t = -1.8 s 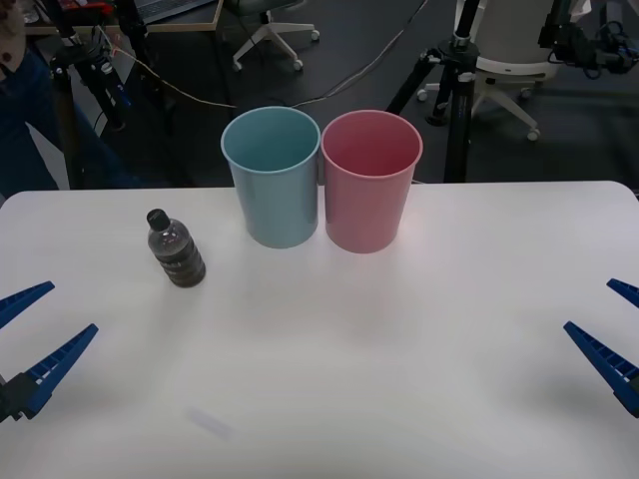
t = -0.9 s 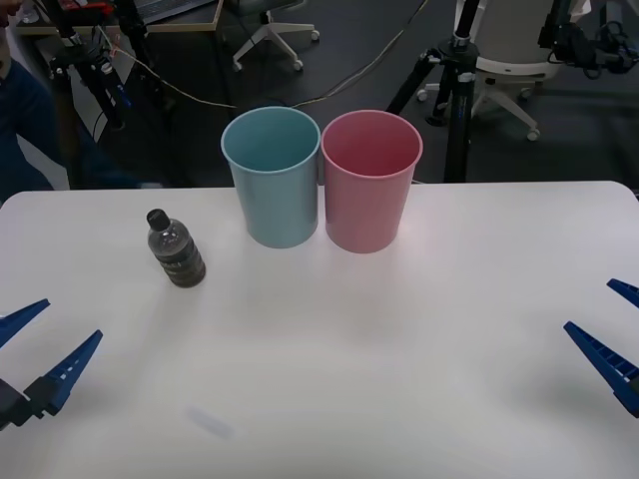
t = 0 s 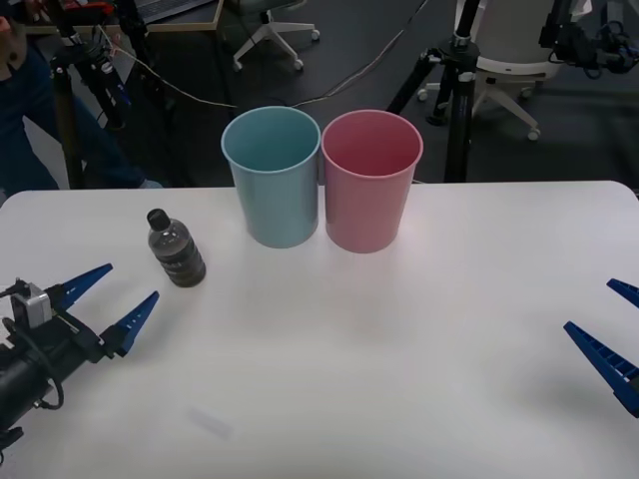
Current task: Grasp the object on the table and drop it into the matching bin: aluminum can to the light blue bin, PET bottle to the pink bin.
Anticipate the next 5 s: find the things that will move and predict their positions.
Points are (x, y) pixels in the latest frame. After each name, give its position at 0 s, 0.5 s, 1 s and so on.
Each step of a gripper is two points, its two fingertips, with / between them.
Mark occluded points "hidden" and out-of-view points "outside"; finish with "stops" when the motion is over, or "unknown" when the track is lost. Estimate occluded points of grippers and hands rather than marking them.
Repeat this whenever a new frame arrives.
clear plastic bottle with black cap: (176, 250) (176, 250) (176, 250) (176, 250) (175, 250) (173, 248) (163, 265) (156, 285) (159, 271) (161, 257) (174, 222)
robot's left gripper: (153, 294)/(110, 269) (171, 276)/(129, 253) (192, 265)/(150, 243) (208, 253)/(167, 232) (198, 242)/(178, 233) (193, 240)/(182, 235) (182, 255)/(171, 249) (178, 277)/(165, 271) (182, 265)/(169, 257) (185, 259)/(173, 250) (204, 217)/(191, 207)

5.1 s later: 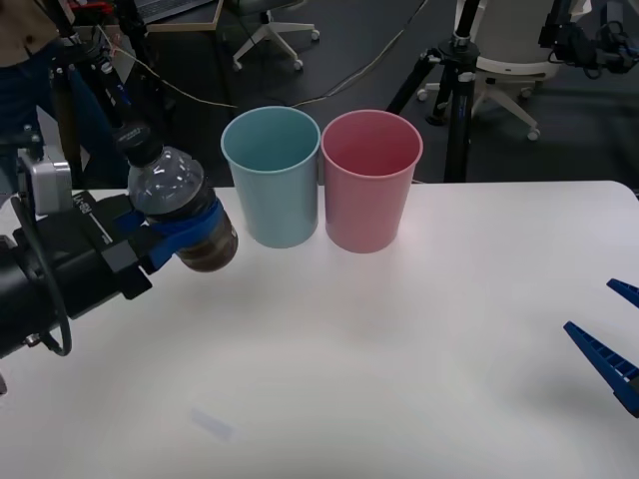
clear plastic bottle with black cap: (182, 204) (253, 131) (309, 77) (347, 68) (375, 67) (388, 78) (379, 144) (371, 188) (355, 192) stops
robot's left gripper: (215, 200)/(201, 188) (289, 133)/(276, 122) (341, 77)/(327, 68) (375, 46)/(361, 40) (404, 69)/(390, 63) (414, 77)/(400, 71) (424, 84)/(391, 68) (435, 89)/(381, 63) (440, 85)/(386, 59) (415, 77)/(363, 50) (373, 85)/(330, 51)

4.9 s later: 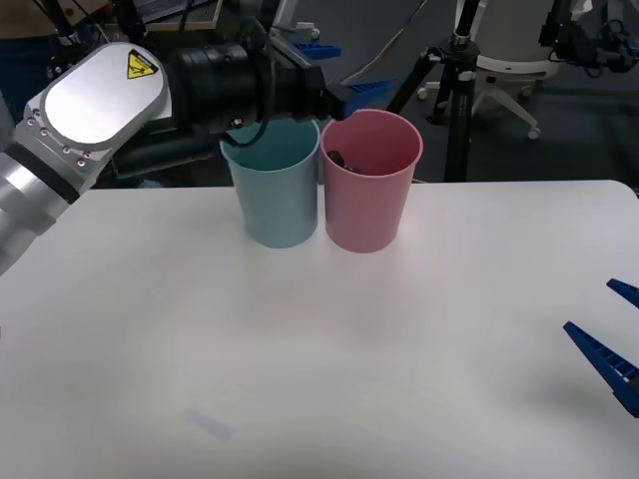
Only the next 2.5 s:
robot's left gripper: (385, 83)/(340, 51) (337, 100)/(299, 62) (268, 126)/(234, 83) (206, 177)/(168, 131) (159, 230)/(114, 188) (131, 284)/(83, 244)

